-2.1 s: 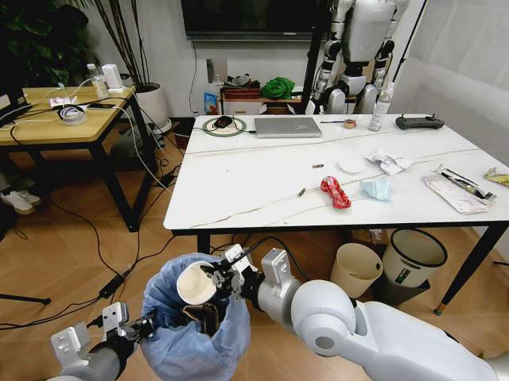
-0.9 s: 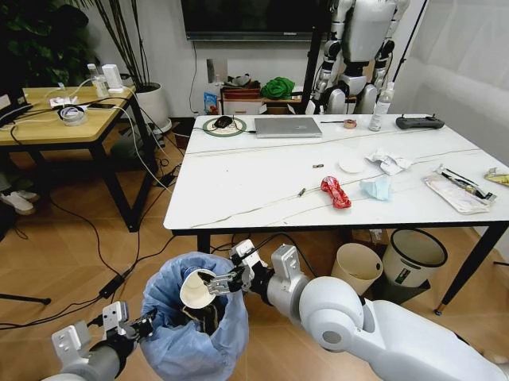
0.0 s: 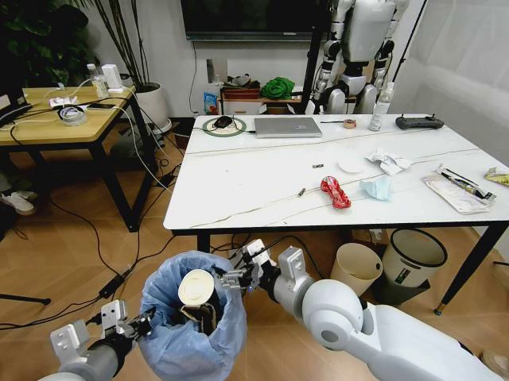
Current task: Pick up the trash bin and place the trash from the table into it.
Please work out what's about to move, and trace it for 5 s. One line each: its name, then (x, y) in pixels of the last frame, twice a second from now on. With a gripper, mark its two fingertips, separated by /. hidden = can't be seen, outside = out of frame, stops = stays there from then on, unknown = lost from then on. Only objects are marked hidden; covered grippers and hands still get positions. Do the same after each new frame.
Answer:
small battery: (301, 192) (301, 192) (301, 192) (301, 192) (301, 192) (298, 190) (287, 194) (230, 230) (188, 259) hidden (208, 298)
robot's right gripper: (244, 251)/(216, 269) (289, 200)/(260, 206) (324, 183)/(296, 182) (317, 188)/(291, 189) (307, 193)/(291, 194) (300, 196)/(297, 196) (294, 193)/(294, 193) (227, 226)/(227, 226) (197, 266)/(197, 266) (206, 260)/(196, 268) (245, 205)/(222, 214)

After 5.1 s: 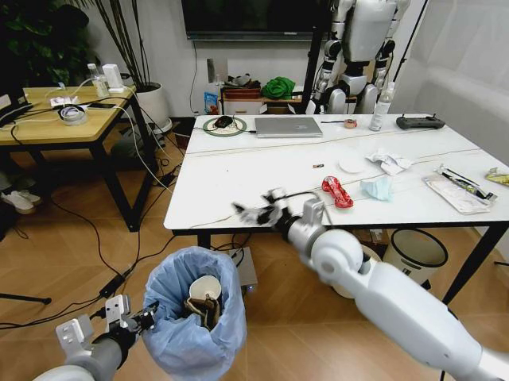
crushed red can: (337, 192) hidden (337, 192) (338, 192) (339, 192) (337, 192) (336, 192) (332, 189) (289, 190) (213, 220) (189, 261)
robot's left gripper: (157, 304)/(157, 304) (156, 304)/(157, 304) (155, 303)/(156, 303) (156, 298)/(157, 298) (155, 298)/(155, 298) (155, 299)/(156, 299) (155, 299)/(155, 299) (155, 299)/(155, 299) (156, 299)/(157, 299) (156, 300)/(156, 300) (159, 294)/(159, 294)
robot's right gripper: (264, 196)/(239, 202) (320, 170)/(294, 171) (338, 178)/(312, 179) (349, 192)/(321, 192) (349, 201)/(322, 201) (348, 199)/(322, 198) (343, 200)/(323, 199) (339, 200)/(326, 199) (304, 183)/(292, 183) (208, 237)/(196, 246) (204, 257)/(189, 271)

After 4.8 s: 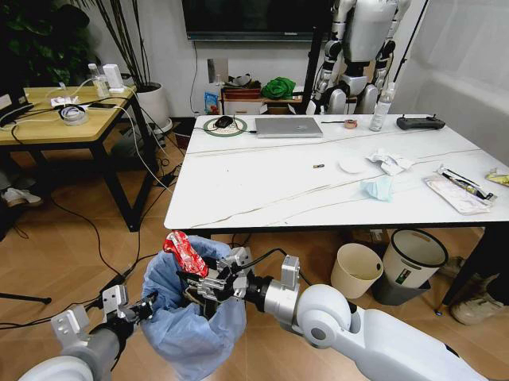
crushed red can: (185, 255) (194, 269) (204, 283) (208, 291) (206, 289) stops
robot's right gripper: (195, 262)/(183, 273) (213, 253)/(190, 273) (240, 205)/(215, 218) (299, 170)/(274, 172) (327, 162)/(305, 162) (332, 159)/(310, 160) (331, 162)/(310, 164) (333, 163)/(311, 165) (336, 166)/(315, 167) (341, 169)/(320, 170) (342, 170)/(320, 171)

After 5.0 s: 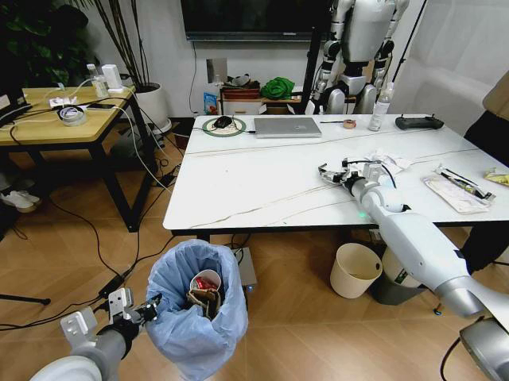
small battery: (323, 166) (323, 165) (322, 165) (321, 166) (318, 167) (254, 162) (190, 219) hidden hidden hidden hidden
robot's right gripper: (342, 170)/(320, 171) (332, 165)/(310, 164) (333, 169)/(314, 169) (327, 172)/(320, 172) (323, 172)/(322, 172) (262, 159)/(260, 159) (190, 230)/(189, 231) (190, 243)/(184, 248) (222, 199)/(202, 211) (322, 161)/(295, 165) (413, 188)/(382, 187)

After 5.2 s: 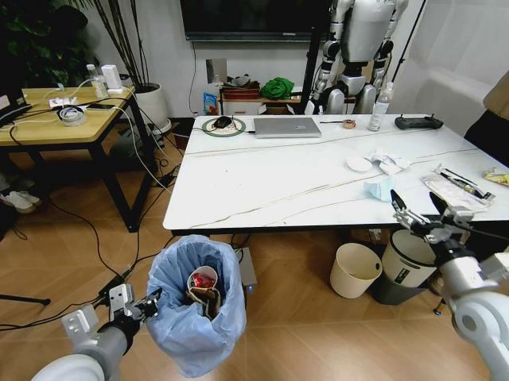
light blue face mask: (383, 190) (383, 190) (364, 190) (334, 190) (320, 190) (314, 190) (313, 190) (313, 190) (313, 190) (312, 191) (301, 194)
round white lid: (360, 164) (360, 164) (345, 164) (318, 164) (306, 164) (301, 164) stops
robot's left gripper: (160, 291)/(160, 291) (159, 296)/(160, 296) (158, 295)/(158, 295) (163, 298)/(163, 298) (164, 300)/(165, 299) (162, 301)/(162, 301) (157, 302)/(157, 302) (158, 300)/(158, 300) (158, 299)/(158, 299) stops
robot's right gripper: (429, 196)/(396, 195) (421, 223)/(391, 218) (416, 226)/(386, 221) (416, 227)/(387, 222) (407, 224)/(378, 221) (387, 197)/(358, 198) (345, 184)/(320, 183) (335, 183)/(311, 181) (327, 189)/(305, 189) (321, 189)/(311, 189) (312, 190)/(312, 190)

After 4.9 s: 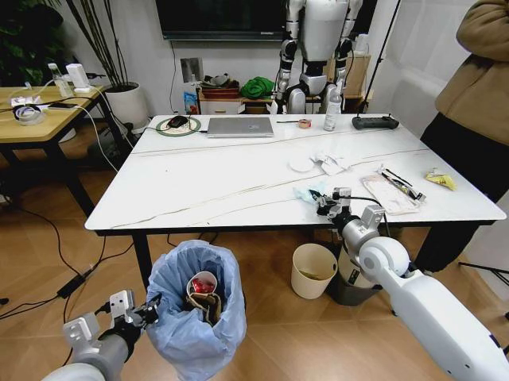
light blue face mask: (311, 192) (262, 200) (199, 240) (195, 248) (191, 256) (199, 283) stops
robot's right gripper: (313, 191)/(312, 191) (269, 196)/(269, 196) (203, 237)/(203, 237) (189, 263)/(188, 264) (201, 253)/(188, 270) (213, 244)/(191, 271) (280, 169)/(254, 177) (312, 150)/(286, 151) (316, 148)/(291, 151) (306, 147)/(284, 153) (302, 162)/(281, 168)

